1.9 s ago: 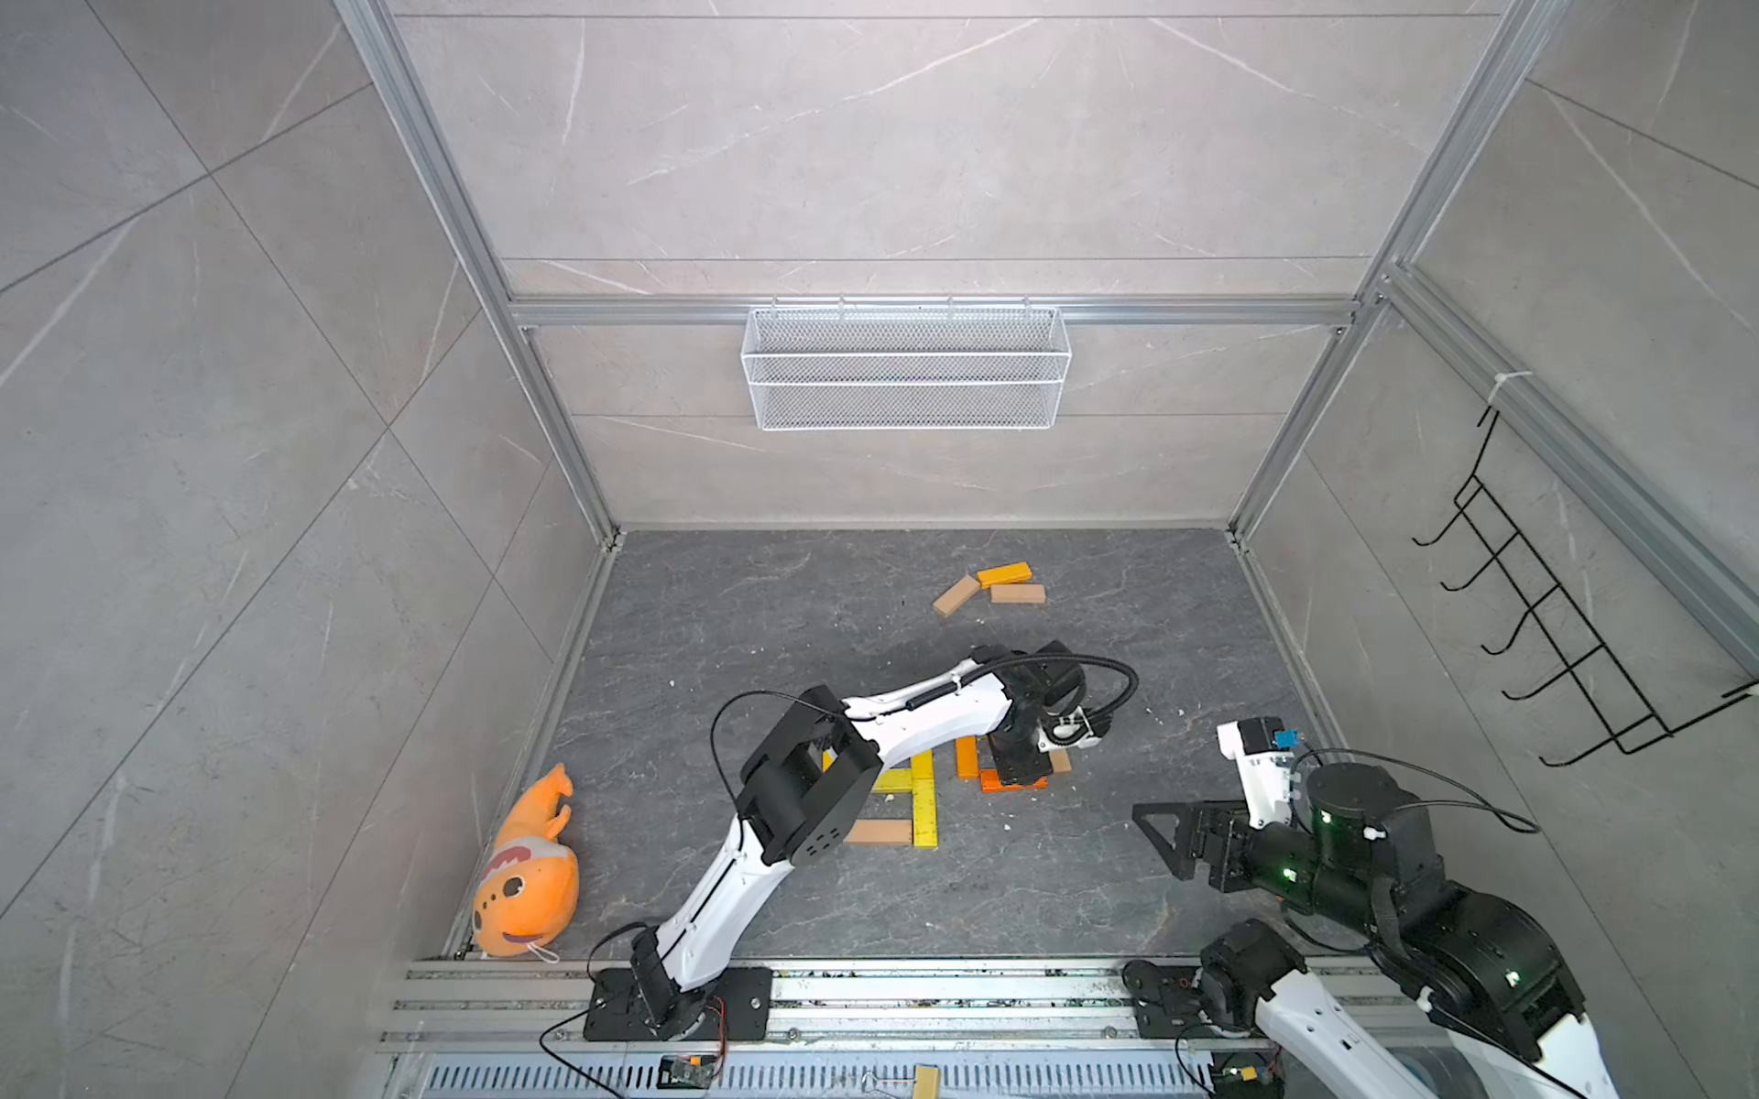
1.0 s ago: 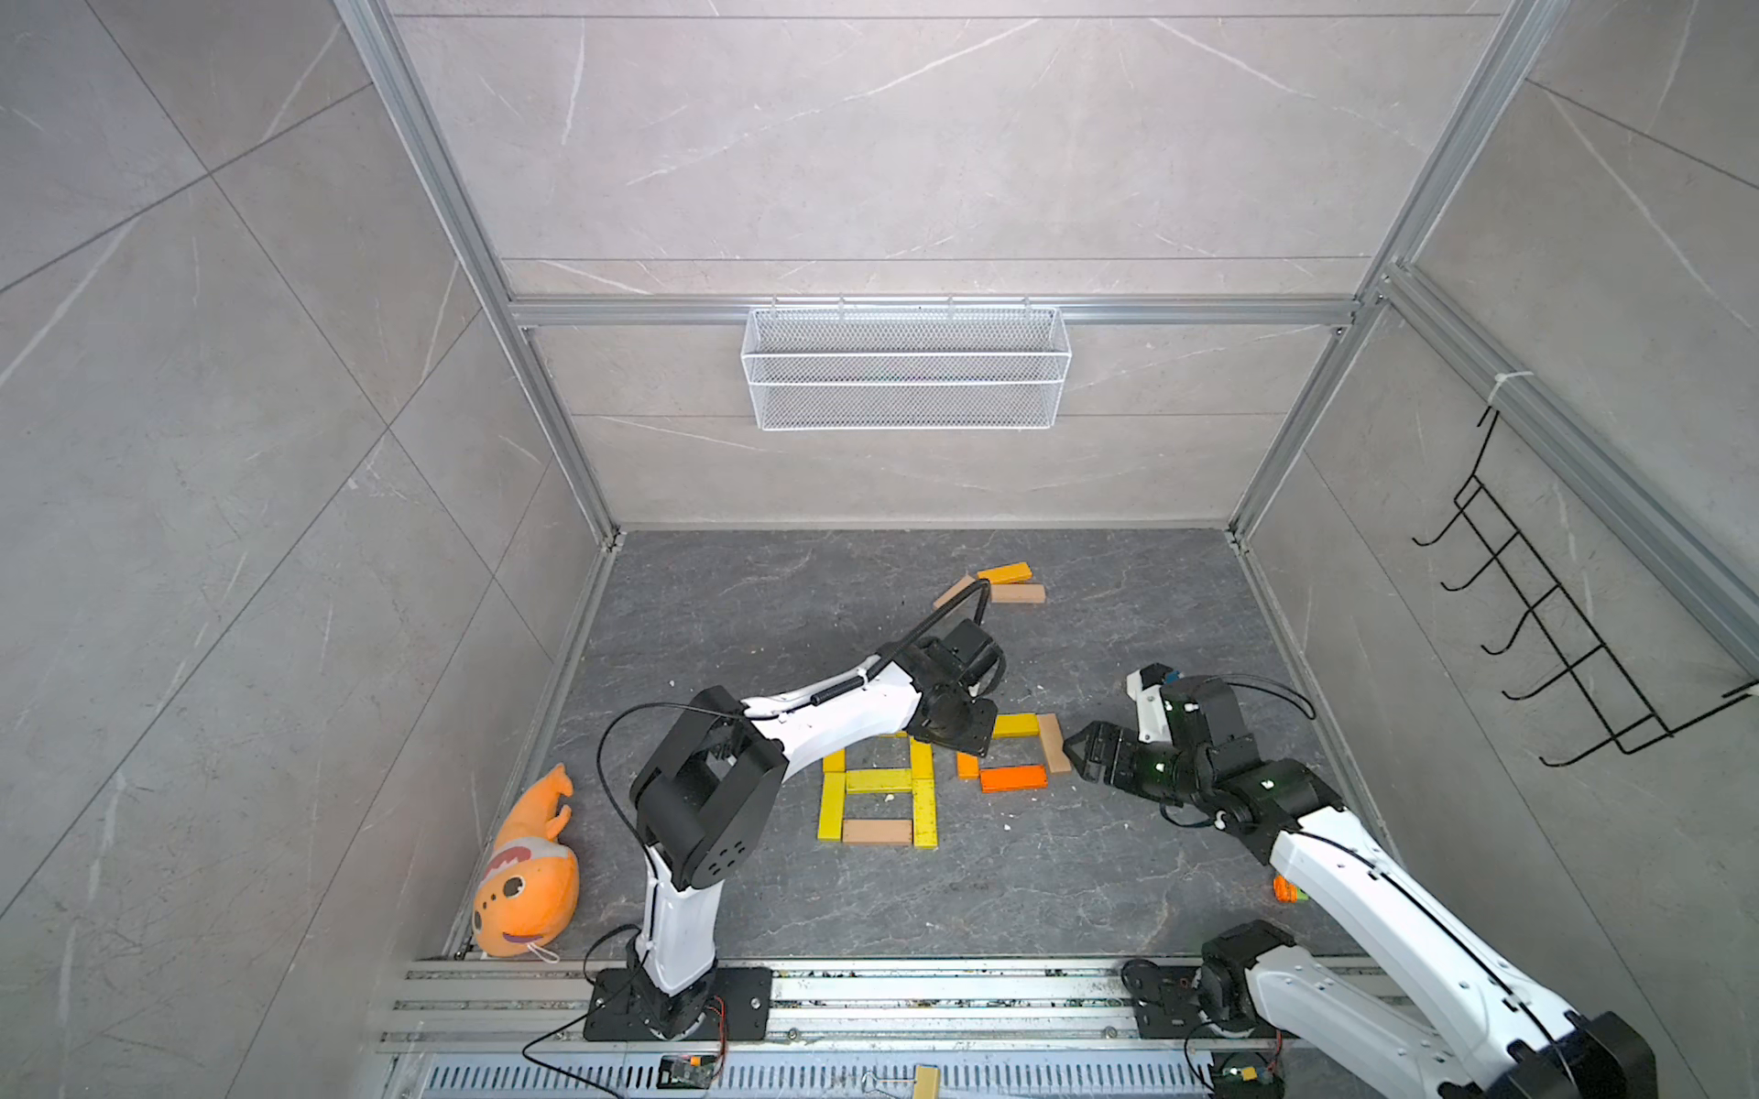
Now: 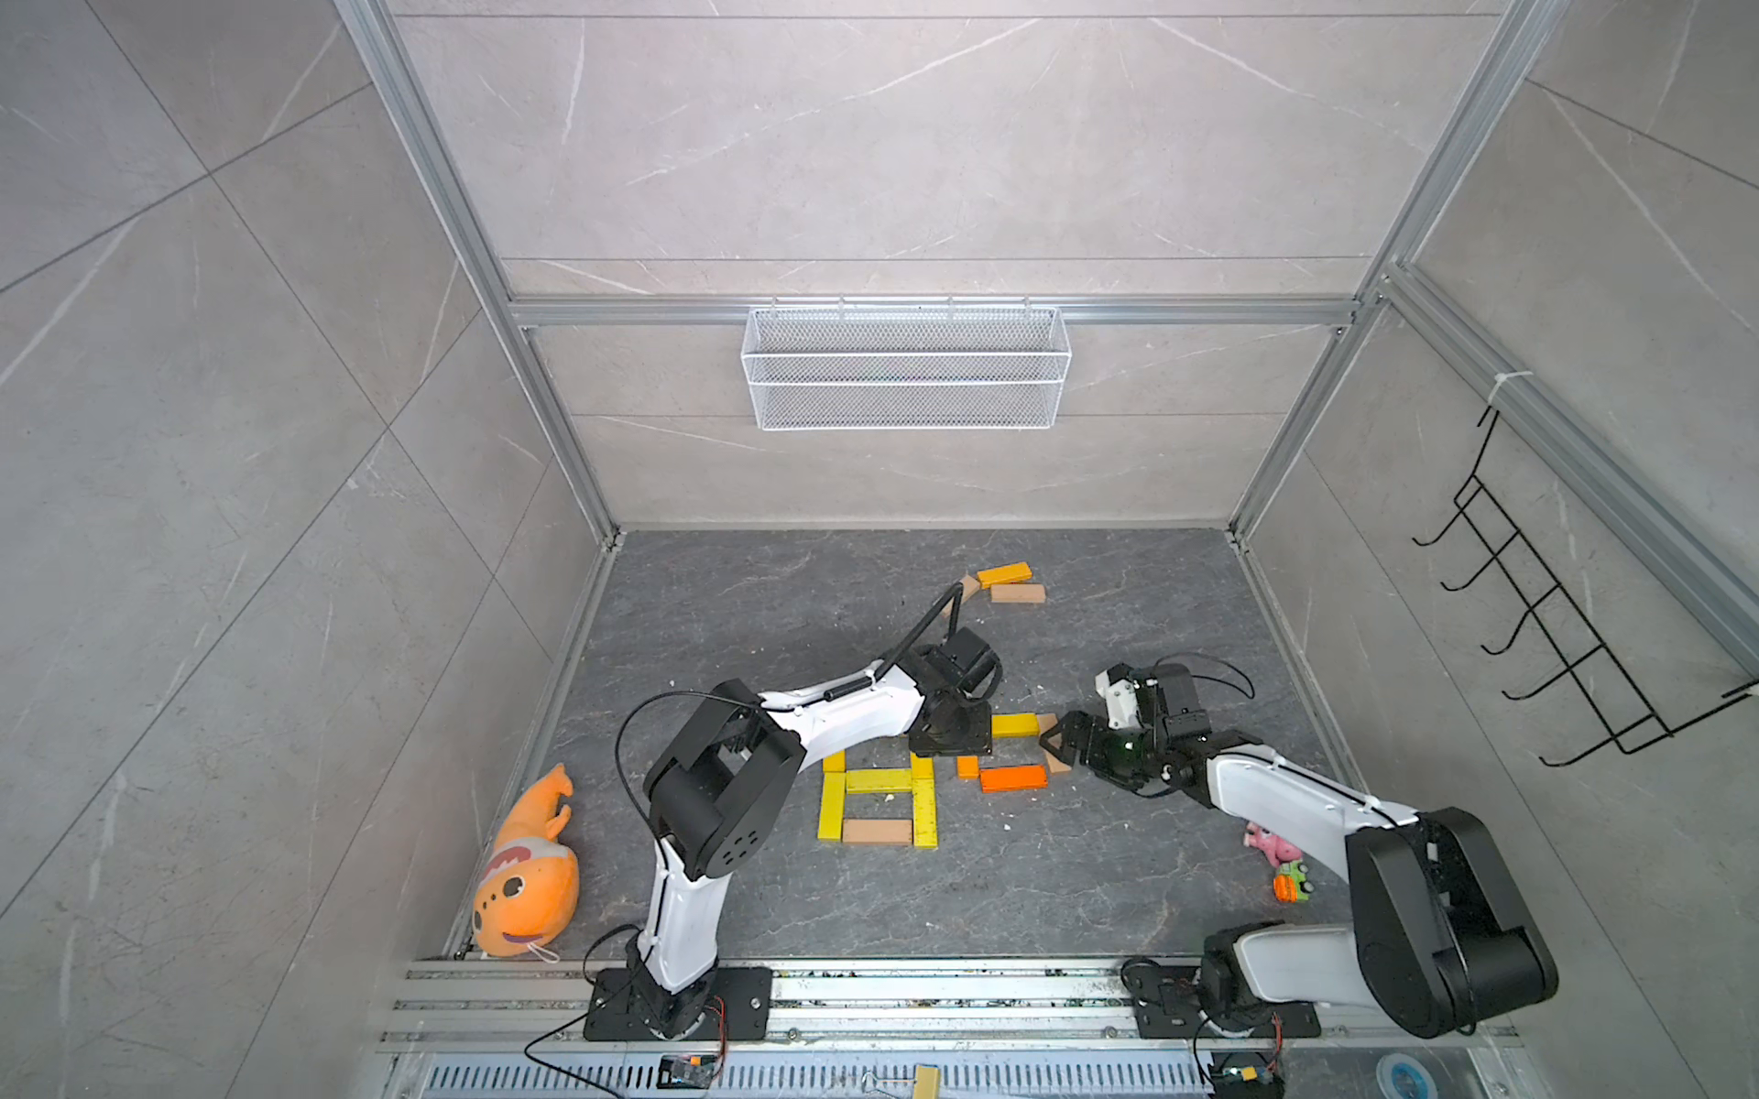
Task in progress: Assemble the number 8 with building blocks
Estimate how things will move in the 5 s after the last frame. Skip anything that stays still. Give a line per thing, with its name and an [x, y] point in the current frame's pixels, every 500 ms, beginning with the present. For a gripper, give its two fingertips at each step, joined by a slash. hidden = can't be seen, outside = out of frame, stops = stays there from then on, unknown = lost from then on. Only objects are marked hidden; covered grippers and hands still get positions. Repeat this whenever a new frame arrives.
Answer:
robot's left gripper: [949, 747]/[987, 745] [950, 753]/[988, 750] [952, 757]/[991, 753] [958, 761]/[996, 757] [960, 759]/[997, 755] [946, 753]/[985, 751] [935, 640]/[973, 642] [926, 604]/[959, 608] [932, 600]/[965, 604] stops
robot's right gripper: [1040, 741]/[1082, 759] [1034, 744]/[1074, 762] [1031, 744]/[1069, 761] [1029, 745]/[1066, 762] [1029, 745]/[1066, 762] [1041, 733]/[1082, 749] [1061, 720]/[1105, 733] [1071, 725]/[1116, 737] stops

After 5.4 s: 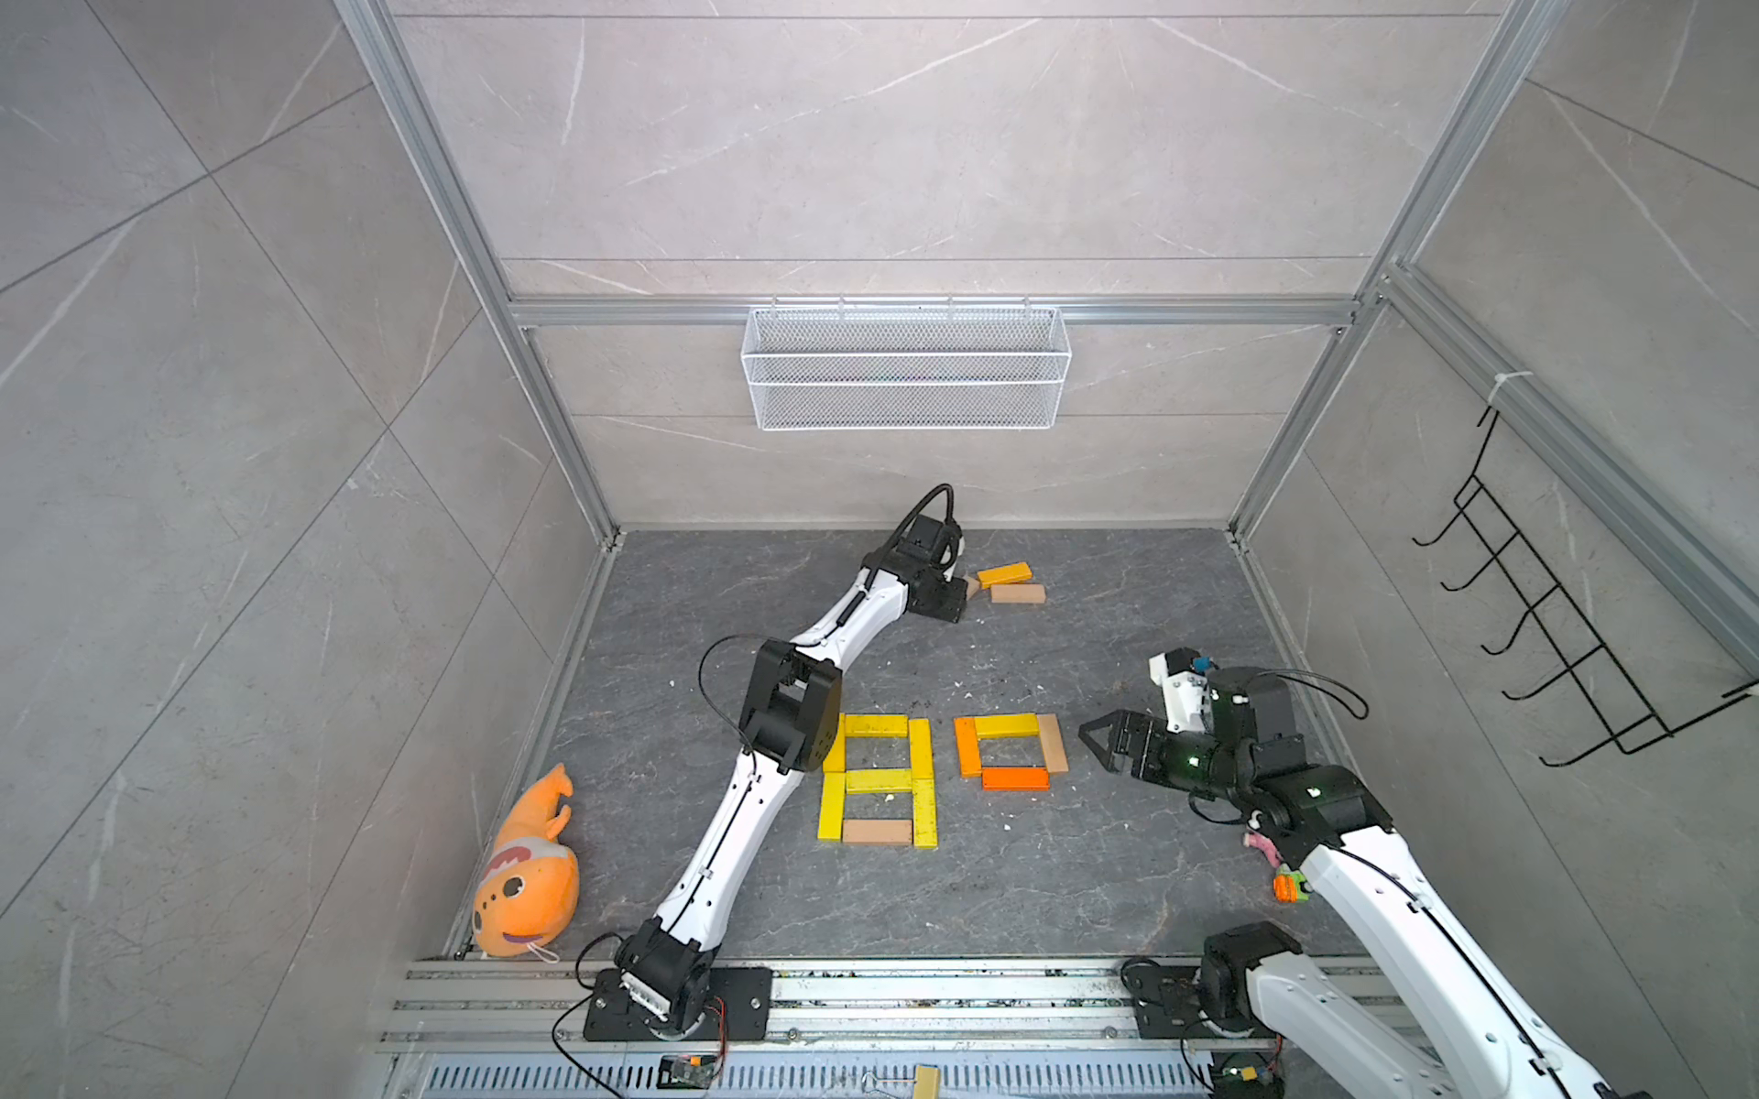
tan wooden block: [956, 593] hidden hidden hidden [923, 635] [921, 635] [938, 701] [955, 767] [967, 801] [975, 815] [974, 817]
robot's left gripper: [942, 602]/[966, 607] [937, 609]/[954, 613] [913, 637]/[933, 645] [910, 640]/[935, 652] [916, 631]/[940, 642] [919, 631]/[936, 639] [920, 629]/[941, 636] [938, 749]/[961, 753] [961, 801]/[985, 802] [962, 817]/[985, 817] [962, 819]/[984, 819]
robot's right gripper: [1080, 731]/[1128, 744] [1081, 731]/[1128, 744] [1084, 729]/[1131, 741] [1086, 731]/[1133, 742] [1088, 736]/[1135, 748] [1086, 741]/[1133, 751] [1098, 762]/[1147, 764] [1114, 800]/[1165, 794] stops

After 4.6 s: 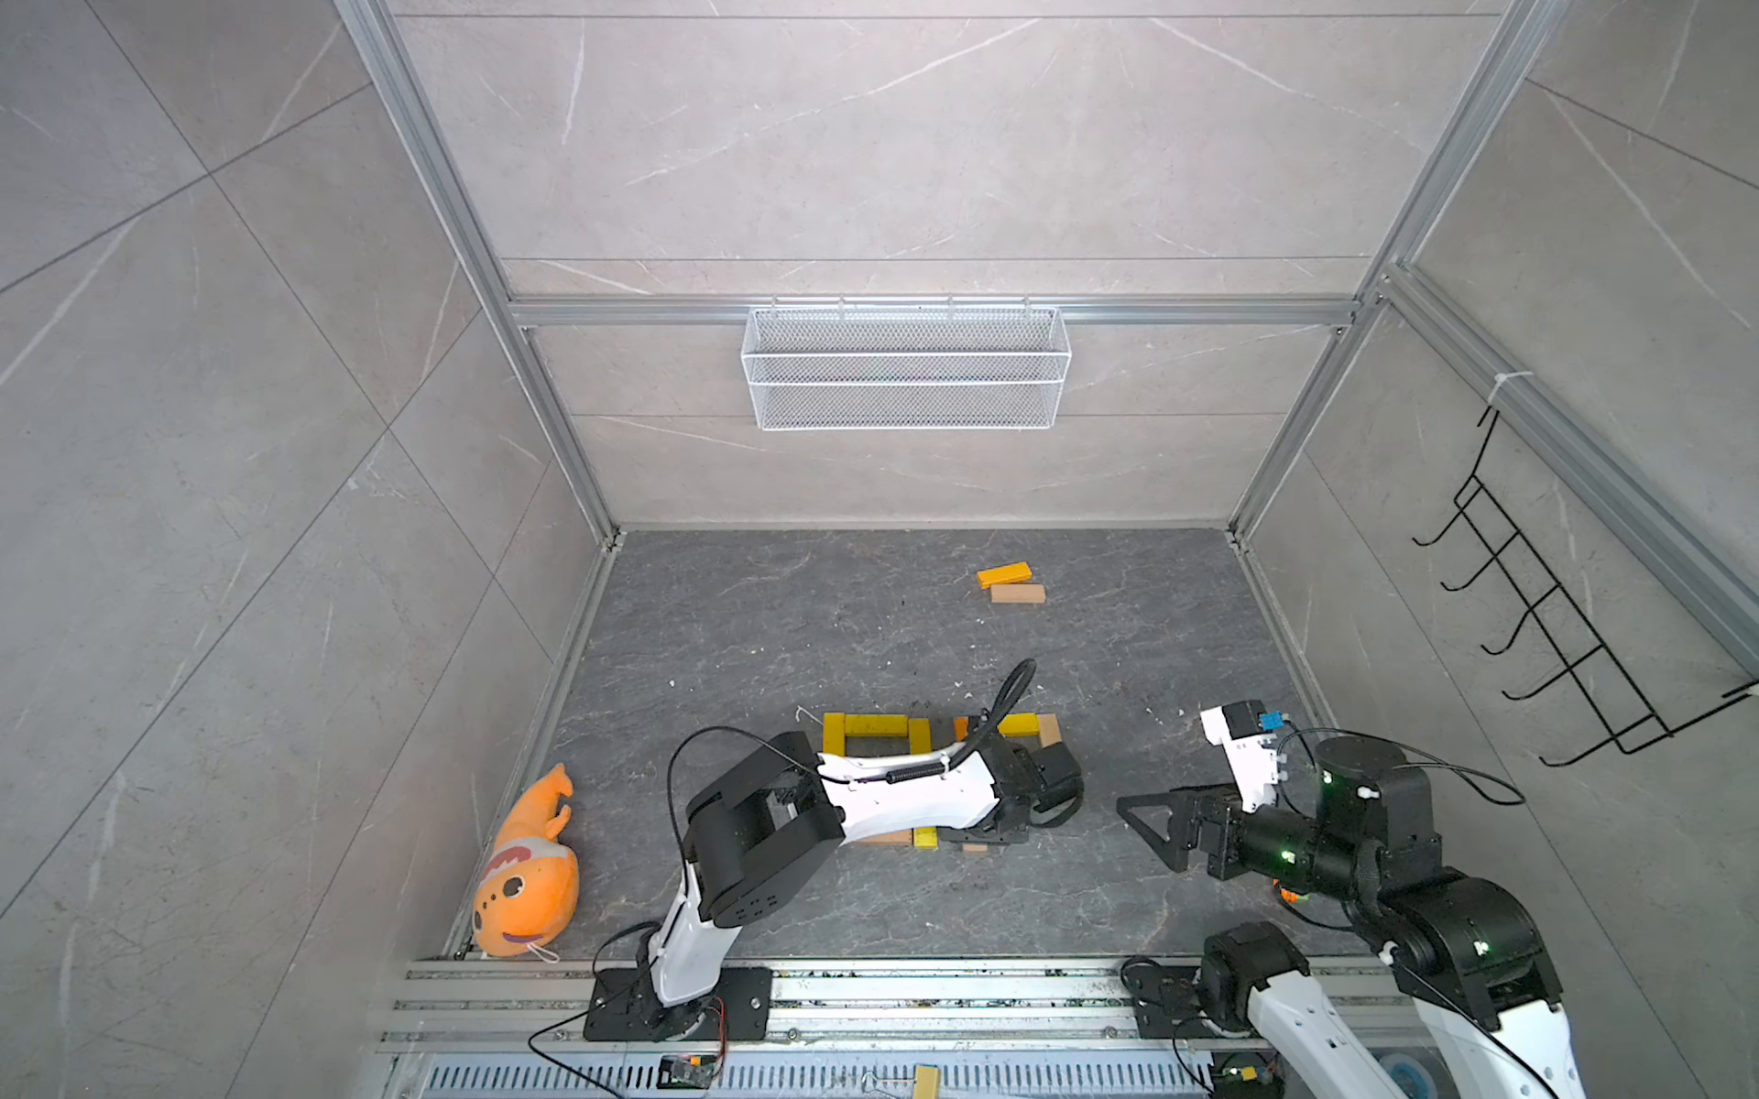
robot's left gripper: [962, 819]/[985, 819] [961, 819]/[983, 819] [960, 815]/[982, 815] [960, 815]/[982, 815] [964, 812]/[986, 812] [960, 811]/[993, 810] [959, 809]/[994, 809] [979, 759]/[1019, 764] [948, 709]/[990, 715] [885, 705]/[953, 705] [876, 705]/[943, 705]
robot's right gripper: [1118, 804]/[1169, 796] [1118, 804]/[1169, 796] [1118, 803]/[1169, 795] [1117, 803]/[1168, 795] [1117, 803]/[1168, 795] [1117, 803]/[1168, 795] [1117, 803]/[1168, 795] [1119, 792]/[1172, 787] [1099, 726]/[1152, 736] [1050, 676]/[1105, 682] [1027, 637]/[1083, 630]

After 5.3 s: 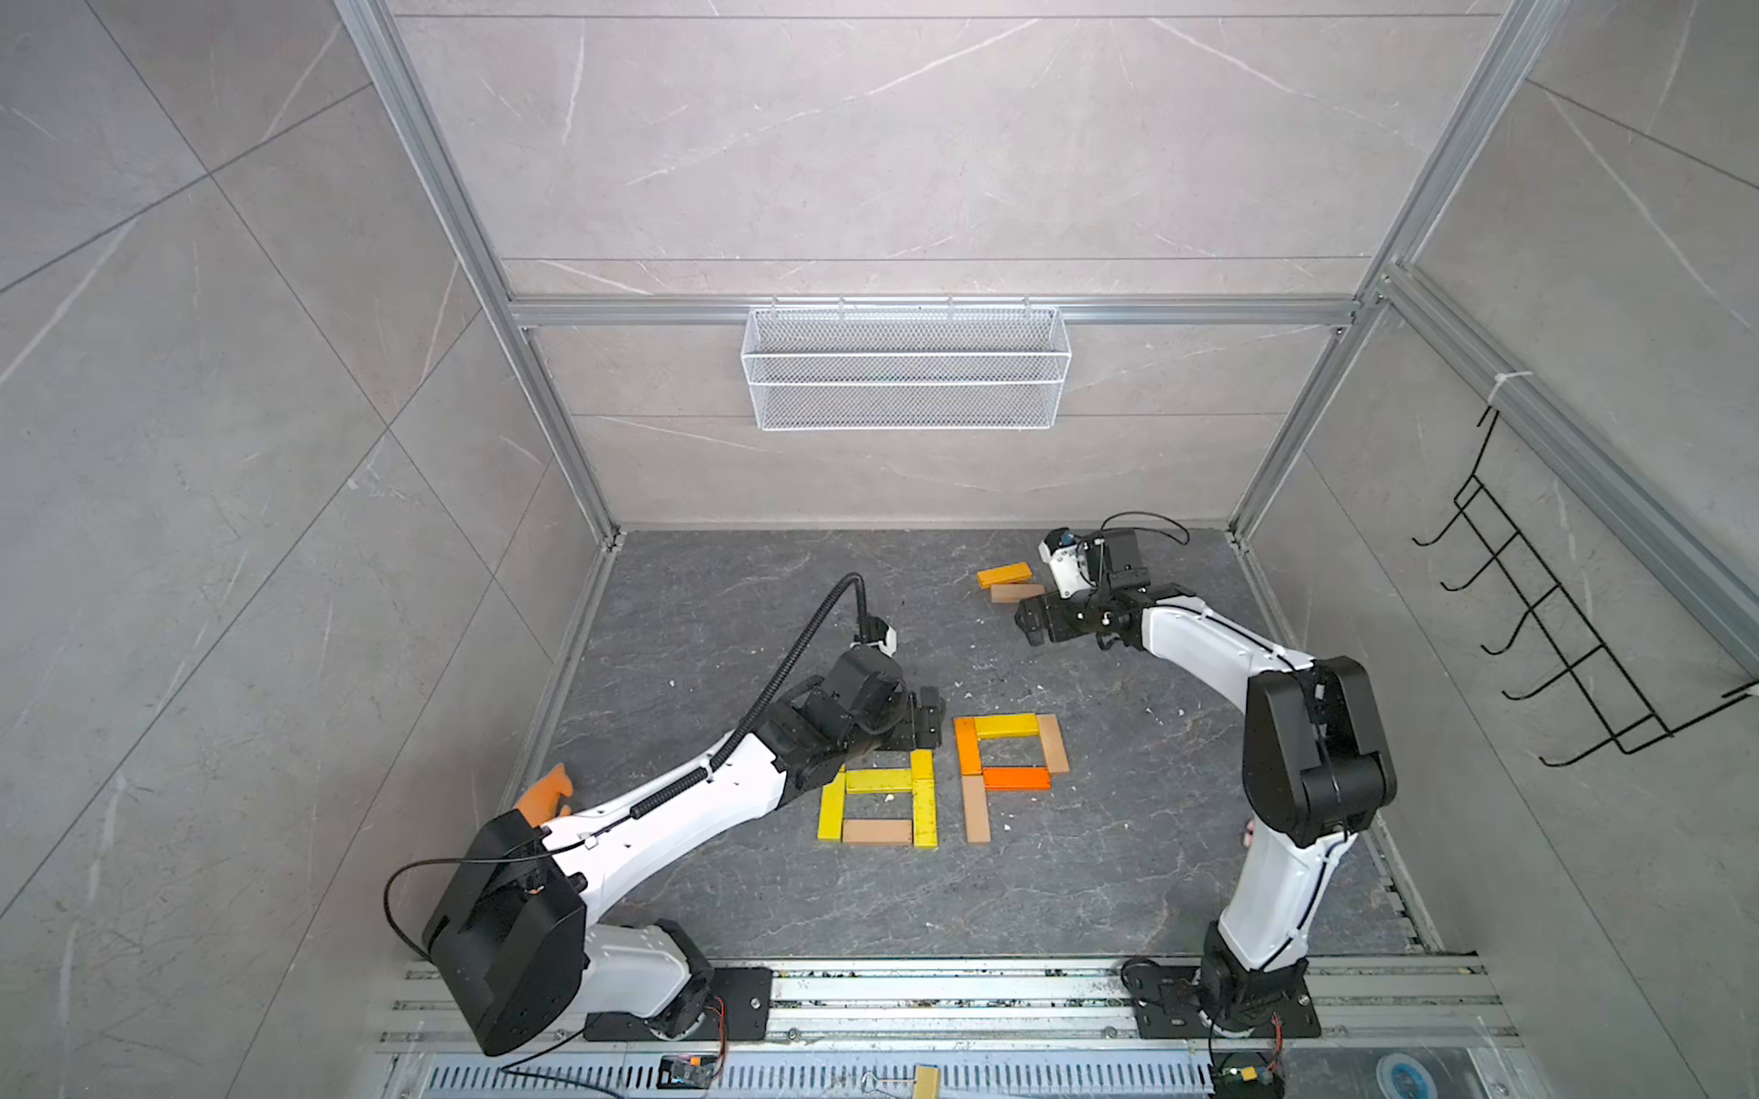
tan wooden block: [1017, 593] [1017, 593] [1017, 593] [1017, 593] hidden hidden hidden hidden [1030, 619] [1047, 640] hidden
robot's left gripper: [875, 706]/[942, 706] [872, 710]/[938, 709] [869, 711]/[934, 710] [872, 709]/[937, 707] [872, 711]/[937, 709] [874, 711]/[938, 708] [875, 712]/[939, 710] [877, 712]/[941, 710] [877, 711]/[940, 708] [882, 710]/[945, 709] [898, 735]/[955, 750]
robot's right gripper: [1016, 619]/[1071, 603] [1006, 615]/[1056, 593] [998, 602]/[1046, 580] [999, 610]/[1045, 587] [992, 599]/[1037, 576] [987, 601]/[1031, 578] [996, 601]/[1030, 583] [1008, 604]/[1026, 595] [1014, 593]/[1030, 585] [1032, 637]/[1052, 629] [1062, 762]/[1084, 756]

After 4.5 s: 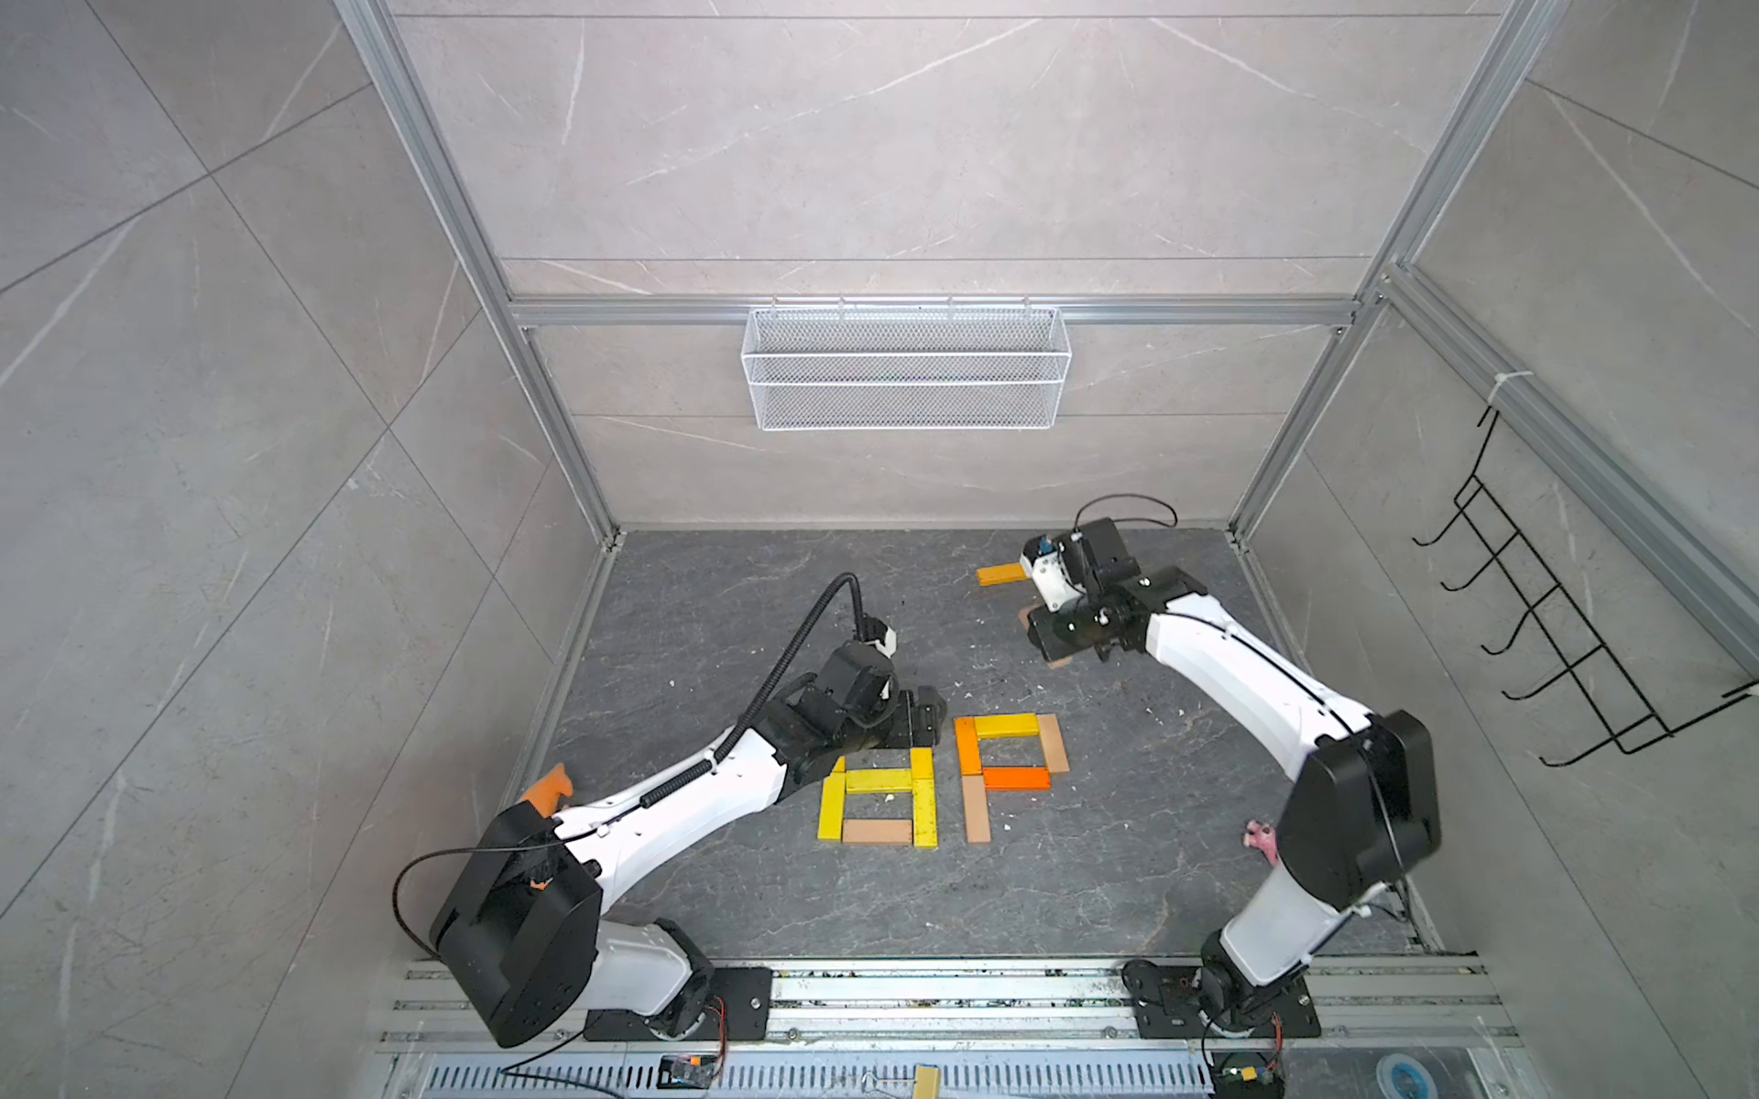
tan wooden block: [1047, 640] hidden [1083, 827] [1076, 820] hidden hidden hidden hidden hidden hidden [1066, 805]
robot's left gripper: [882, 710]/[945, 708] [898, 735]/[955, 750] [899, 738]/[955, 754] [898, 736]/[954, 753] [900, 734]/[956, 750] [901, 733]/[956, 750] [903, 736]/[958, 753] [904, 736]/[959, 753] [907, 735]/[961, 752] [906, 738]/[960, 755] [892, 730]/[950, 742]
robot's right gripper: [1032, 637]/[1052, 629] [1062, 762]/[1084, 756] [1064, 816]/[1087, 813] [1062, 819]/[1085, 817] [1054, 823]/[1092, 820] [1064, 829]/[1087, 828] [1057, 822]/[1080, 821] [1056, 818]/[1079, 817] [1055, 815]/[1078, 813] [1048, 810]/[1091, 808] [1034, 708]/[1087, 711]

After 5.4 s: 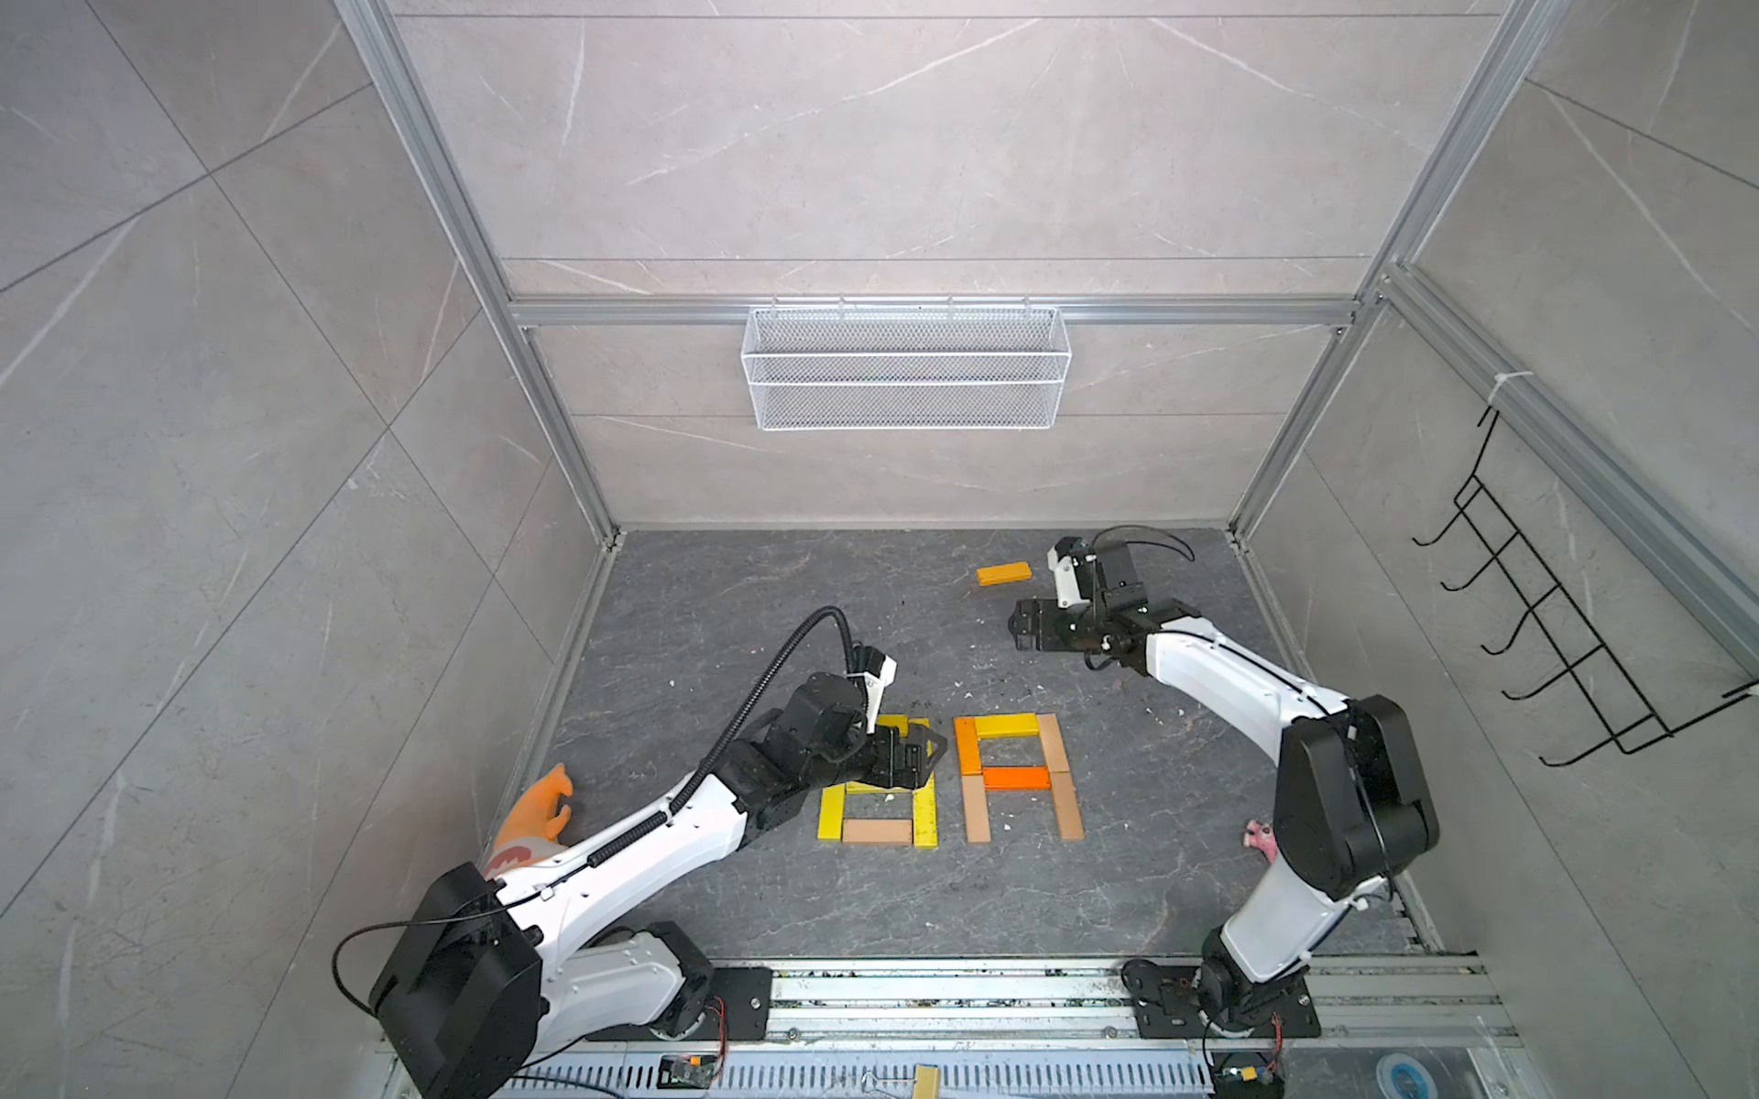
robot's left gripper: [886, 735]/[945, 745] [891, 724]/[950, 729] [896, 728]/[955, 729] [903, 721]/[962, 721] stops
robot's right gripper: [1010, 624]/[1066, 624] [998, 583]/[1048, 583] [993, 561]/[1041, 562] [986, 561]/[1033, 563] [982, 558]/[1028, 561] [981, 570]/[1025, 572] [961, 551]/[999, 547] [965, 574]/[1007, 569] [965, 568]/[1008, 563] [956, 577]/[996, 573] [957, 592]/[993, 585]

